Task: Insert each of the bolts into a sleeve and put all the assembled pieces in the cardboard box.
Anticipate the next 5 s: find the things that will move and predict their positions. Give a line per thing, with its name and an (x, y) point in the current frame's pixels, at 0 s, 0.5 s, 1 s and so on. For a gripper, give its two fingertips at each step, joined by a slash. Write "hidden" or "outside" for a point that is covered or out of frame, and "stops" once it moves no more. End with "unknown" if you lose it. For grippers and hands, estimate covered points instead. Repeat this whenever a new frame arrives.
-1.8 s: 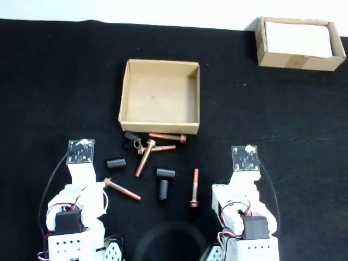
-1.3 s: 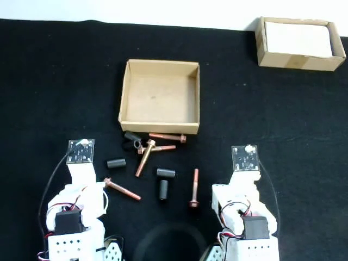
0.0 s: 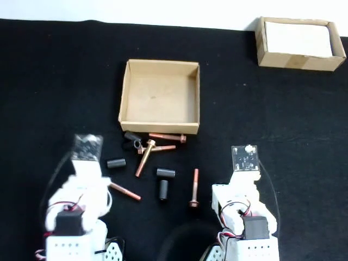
left gripper: (100, 176)/(95, 176) (108, 160)/(86, 156) (115, 166)/(80, 162) (117, 176)/(86, 173) (130, 180)/(98, 179) (129, 177)/(98, 180) (110, 178)/(81, 183) (91, 178)/(64, 186) (78, 181)/(53, 191) (73, 185)/(50, 195) (76, 187)/(53, 197)
right gripper: (231, 187)/(237, 187) (231, 187)/(237, 187) (231, 187)/(237, 187) (231, 187)/(237, 187) (234, 181)/(239, 181) (227, 179)/(234, 177) (209, 184)/(220, 180) (192, 189)/(207, 182) (174, 189)/(190, 182) (159, 187)/(176, 181) (156, 192)/(173, 186)

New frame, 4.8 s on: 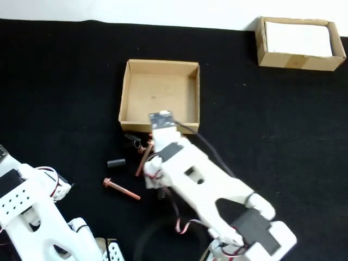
black sleeve: (162, 190) (165, 203) hidden hidden hidden hidden hidden hidden hidden hidden hidden
left gripper: (73, 185)/(51, 196) (79, 189)/(55, 199) (81, 191)/(59, 204) (82, 191)/(60, 204) (82, 191)/(60, 204) (82, 191)/(60, 204) (82, 191)/(60, 204) (85, 191)/(61, 201) (115, 186)/(90, 180) (135, 199)/(123, 178) (154, 190)/(152, 168)
right gripper: (157, 190)/(173, 184) (155, 195)/(172, 189) (162, 201)/(174, 189) (166, 210)/(168, 192) (165, 211)/(165, 196) (165, 209)/(165, 199) (172, 172)/(176, 164) (239, 122)/(248, 120) (293, 183)/(300, 187) (308, 210)/(314, 216) (306, 214)/(313, 219)

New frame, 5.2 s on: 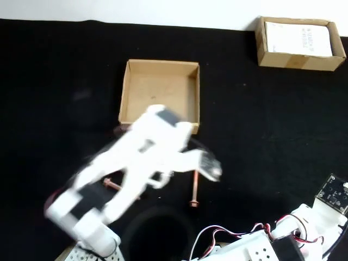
copper bolt: (195, 189) (195, 189) hidden (209, 188) (225, 182) (232, 180) (232, 180) (234, 178) (235, 176) hidden hidden
left gripper: (161, 181)/(160, 162) (184, 184)/(184, 168) (196, 199)/(197, 183) (208, 189)/(207, 176) (223, 175)/(218, 160) (227, 173)/(225, 160) (224, 178)/(230, 169) (228, 179)/(234, 172) (233, 179)/(238, 175) (233, 162)/(235, 157) (233, 141)/(230, 135)
right gripper: (306, 214)/(313, 219) (306, 214)/(313, 219) (306, 214)/(313, 219) (306, 214)/(313, 219) (305, 211)/(311, 216) (302, 209)/(309, 214) (300, 208)/(307, 212) (300, 208)/(307, 212) (300, 208)/(307, 212) (294, 196)/(302, 200) (286, 180)/(295, 183)

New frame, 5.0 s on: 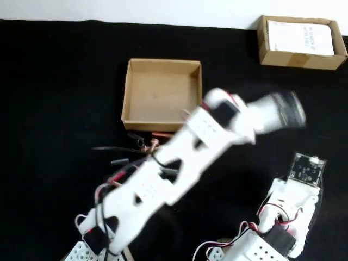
black sleeve: hidden (298, 165) (243, 146) (235, 147) (226, 145) (208, 136) hidden hidden hidden hidden hidden
copper bolt: hidden hidden (206, 99) (160, 54) (138, 98) (151, 110) (172, 108) (193, 105) (214, 102) (214, 105) (211, 102)
left gripper: (233, 141)/(230, 135) (214, 116)/(208, 112) (209, 92)/(202, 91) (164, 51)/(156, 50) (143, 95)/(134, 94) (157, 108)/(147, 105) (178, 106)/(169, 103) (199, 103)/(190, 100) (220, 101)/(211, 97) (221, 104)/(212, 100) (217, 101)/(208, 97)
right gripper: (286, 180)/(295, 183) (292, 160)/(302, 166) (237, 143)/(248, 146) (229, 144)/(241, 146) (220, 143)/(232, 144) (201, 134)/(214, 134) (197, 132)/(210, 131) stops

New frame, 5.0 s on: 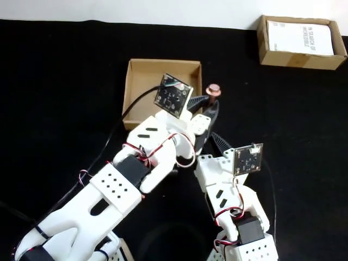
black sleeve: hidden hidden hidden (207, 138) (212, 138) (219, 139) (216, 124) (208, 98) hidden hidden (171, 114)
copper bolt: (211, 102) (210, 108) (209, 115) (207, 131) (211, 137) (219, 138) (215, 123) (208, 98) hidden hidden (175, 115)
left gripper: (217, 101)/(208, 97) (217, 107)/(207, 103) (216, 115)/(206, 111) (217, 132)/(201, 122) (193, 139)/(179, 131) (153, 139)/(147, 138) (99, 136)/(93, 135) (81, 143)/(75, 143) (83, 152)/(77, 152) stops
right gripper: (197, 132)/(210, 131) (199, 131)/(212, 130) (201, 131)/(213, 130) (201, 134)/(214, 133) (205, 135)/(218, 135) (212, 134)/(225, 136) (209, 121)/(222, 121) (189, 102)/(198, 98) (169, 109)/(175, 102) (167, 123)/(176, 113) (170, 162)/(180, 149)

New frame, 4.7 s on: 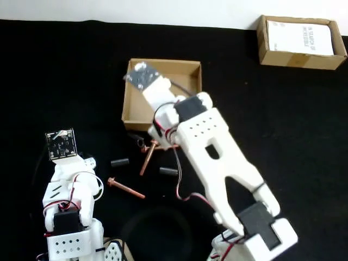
black sleeve: hidden (171, 114) (169, 121) hidden hidden hidden (169, 121) stops
black sleeve: (169, 171) hidden hidden hidden hidden hidden hidden (217, 142) (217, 146) (219, 144) (221, 143)
left gripper: (83, 152)/(77, 152) (83, 152)/(77, 152) (83, 152)/(77, 152) (83, 152)/(77, 152) (83, 152)/(77, 152) (83, 152)/(77, 152) (83, 151)/(77, 151) (84, 157)/(79, 158) (102, 150)/(97, 149) (125, 141)/(119, 140) (148, 132)/(142, 130)
right gripper: (166, 133)/(178, 121) (172, 181)/(182, 168) (169, 179)/(175, 165) (167, 176)/(170, 166) (169, 166)/(172, 158) (164, 153)/(169, 145) (201, 151)/(210, 147) (212, 142)/(223, 141) (210, 145)/(223, 145) (212, 143)/(225, 144) (214, 141)/(227, 143)

